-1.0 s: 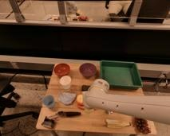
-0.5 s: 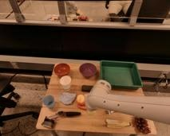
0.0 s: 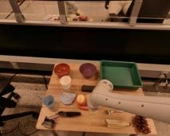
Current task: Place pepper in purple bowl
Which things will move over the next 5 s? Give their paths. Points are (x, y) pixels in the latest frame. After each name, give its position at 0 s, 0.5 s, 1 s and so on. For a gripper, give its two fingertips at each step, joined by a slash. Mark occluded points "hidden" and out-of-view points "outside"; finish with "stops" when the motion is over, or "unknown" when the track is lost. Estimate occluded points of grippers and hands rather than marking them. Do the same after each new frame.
red chili pepper: (86, 108) (86, 108) (86, 108) (86, 108) (86, 108) (86, 108) (84, 106) (79, 100) (74, 93) (75, 80) (77, 73)
robot's right gripper: (90, 116)/(86, 96) (91, 115)/(87, 97) (91, 117)/(87, 98) (91, 117)/(87, 100) (91, 117)/(88, 102) (91, 113)/(89, 104) (89, 107)/(89, 106) (87, 102)/(87, 101) (80, 94)/(80, 92) (79, 80)/(78, 79) (82, 72)/(82, 71)

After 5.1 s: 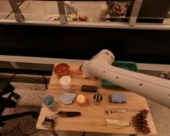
red chili pepper: (78, 72) (78, 69) (79, 67) (82, 66) (83, 65) (84, 65) (85, 66) (85, 69) (86, 72) stops
robot's right gripper: (82, 72)/(82, 71) (82, 69)/(82, 67) (83, 66)/(83, 65) (85, 65)/(85, 64) (86, 64)/(86, 63) (87, 64)/(86, 63) (88, 66)/(87, 62) (88, 71)/(86, 59) (88, 72)/(85, 57) (87, 70)/(85, 57) (90, 65)/(90, 62)

